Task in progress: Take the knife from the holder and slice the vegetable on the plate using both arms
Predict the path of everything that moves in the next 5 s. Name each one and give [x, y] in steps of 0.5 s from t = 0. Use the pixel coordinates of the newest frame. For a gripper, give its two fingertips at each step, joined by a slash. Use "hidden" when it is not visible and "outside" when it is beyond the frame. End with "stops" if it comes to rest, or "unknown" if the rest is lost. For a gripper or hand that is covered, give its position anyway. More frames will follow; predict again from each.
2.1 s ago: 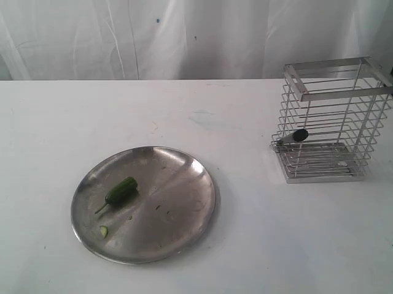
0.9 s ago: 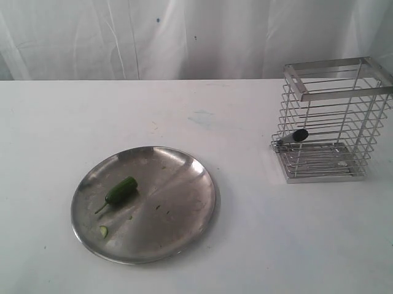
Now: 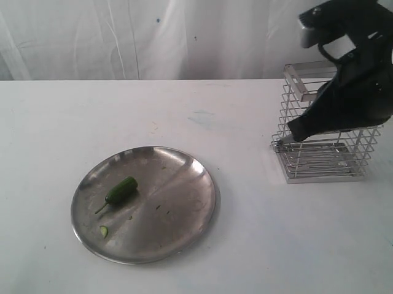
black knife: [291, 138] hidden hidden [291, 131] [299, 111] [263, 114] [228, 117] [197, 149] [188, 164] [189, 149] [244, 143]
robot's right gripper: [311, 123]/[311, 123] [285, 142]/[309, 126] [281, 149]/[297, 140] [297, 116]/[313, 107] [327, 75]/[347, 67] [296, 47]/[316, 43] [248, 78]/[264, 79] [204, 151]/[217, 144] [207, 160]/[220, 153] [215, 132]/[228, 125] [270, 124]/[286, 126]

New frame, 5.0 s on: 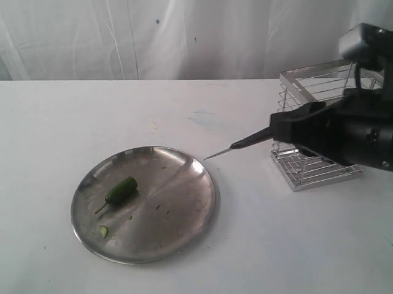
black knife: [244, 143] [226, 116] [210, 153] [194, 189] [185, 212] [187, 215] stops
robot's right gripper: [270, 124]/[286, 126] [255, 120]/[271, 118] [219, 172]/[233, 166] [222, 209]/[236, 202] [212, 234]/[225, 225] [215, 232]/[235, 223] [249, 264]/[264, 249] [229, 206]/[243, 205] [218, 210]/[237, 211] [206, 225]/[227, 228] [195, 233]/[214, 240]

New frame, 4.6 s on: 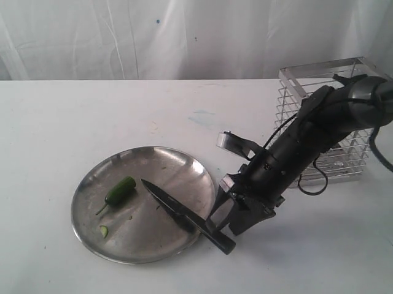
black knife: [187, 216] [185, 217] [185, 210] [197, 172] [209, 135] [226, 127] [208, 157] [209, 156] [212, 151] [216, 150] [222, 149]
green cucumber: [120, 192] [120, 192] [119, 191] [112, 189] [106, 187] stops
robot's left gripper: outside outside outside outside outside outside outside outside [31, 100]/[33, 102] [109, 170]/[110, 171] [96, 169]/[109, 187]
robot's right gripper: [206, 230]/[227, 233] [194, 232]/[213, 239] [188, 251]/[199, 253] [200, 232]/[206, 231] [243, 221]/[250, 212] [259, 188]/[268, 180] [226, 216]/[236, 210] [233, 216]/[242, 210] [234, 207]/[243, 201] [239, 207]/[248, 201] [243, 205]/[253, 199]

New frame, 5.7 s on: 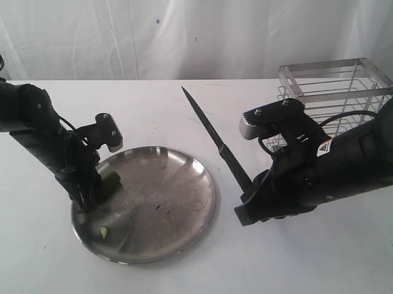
black knife: [222, 149] [222, 149] [223, 148] [223, 148] [205, 166] [187, 183] [202, 183] [207, 178] [213, 179] [216, 180] [217, 177]
green cucumber: [105, 186] [109, 186] [131, 195] [133, 196] [127, 190] [121, 184] [119, 181] [119, 181] [122, 183] [127, 191] [132, 202]
robot's left gripper: [97, 182]/[108, 202] [102, 187]/[111, 200] [126, 192]/[132, 207] [127, 192]/[137, 211] [116, 147]/[118, 148] [126, 130]/[128, 131] [112, 162]/[118, 167] [109, 173]/[128, 193] [116, 182]/[127, 193] [131, 203]/[139, 216] [129, 198]/[143, 220]
robot's right gripper: [243, 205]/[253, 199] [243, 205]/[253, 200] [243, 205]/[253, 200] [243, 205]/[253, 200] [236, 211]/[246, 206] [193, 228]/[203, 222] [218, 220]/[228, 213] [225, 214]/[235, 208] [234, 219]/[244, 213] [236, 210]/[245, 204] [236, 210]/[246, 204]

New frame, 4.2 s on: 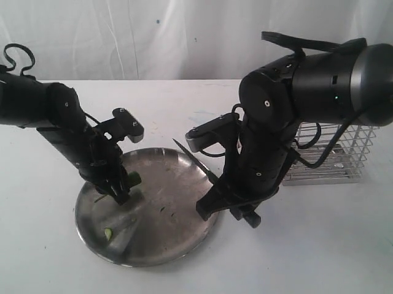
black knife: [215, 181] [216, 179] [217, 176] [217, 175] [217, 175] [217, 175] [218, 176] [218, 182] [196, 199] [168, 207] [163, 209]
green cucumber: [123, 184] [129, 195] [134, 206] [134, 206] hidden hidden hidden hidden [136, 197] stops
round steel plate: [148, 207] [148, 207] [148, 207] [148, 207] [148, 207] [148, 206] [149, 201] [150, 197] stops
small cucumber slice: [108, 233] [108, 233] [108, 233] hidden hidden hidden hidden hidden [111, 223] stops
robot's left gripper: [119, 183]/[130, 194] [131, 203]/[139, 217] [129, 198]/[143, 221] [130, 268]/[130, 270] [147, 289]/[147, 292] [144, 276]/[145, 278] [145, 266]/[146, 269] [151, 232]/[151, 235] [109, 134]/[111, 136] [139, 147]/[141, 148] [140, 149]/[142, 150]
robot's right gripper: [235, 218]/[245, 211] [236, 210]/[246, 204] [237, 211]/[247, 204] [236, 210]/[246, 204] [235, 209]/[245, 203] [236, 210]/[246, 204] [237, 211]/[247, 205] [239, 214]/[249, 207] [190, 232]/[202, 228] [176, 246]/[188, 242] [171, 251]/[183, 247]

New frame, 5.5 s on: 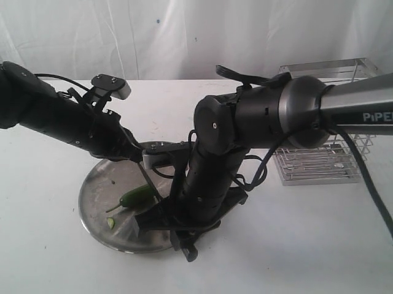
black knife: [164, 207] [164, 207] [164, 206] [163, 205] [163, 203] [163, 203] [162, 205] [164, 209] [165, 215] [178, 220] [190, 224]
green cucumber: [136, 197] [136, 197] [136, 197] [136, 197] [136, 197] [136, 197] [137, 198] [137, 199] [138, 200] [146, 203] [154, 206]
robot's left gripper: [145, 155]/[147, 155] [147, 165]/[149, 166] [147, 165]/[148, 166] [146, 164]/[148, 164] [146, 164]/[148, 164] [147, 166]/[149, 167] [149, 178]/[151, 179] [150, 183]/[151, 184] [149, 184]/[151, 184] [152, 187]/[153, 188] [156, 181]/[157, 182]
robot's right gripper: [173, 248]/[185, 244] [174, 249]/[186, 244] [173, 248]/[185, 244] [173, 247]/[185, 243] [171, 243]/[182, 239] [170, 243]/[182, 239] [170, 243]/[182, 240] [174, 256]/[186, 252] [178, 259]/[189, 254] [197, 262]/[208, 256] [207, 270]/[218, 263]

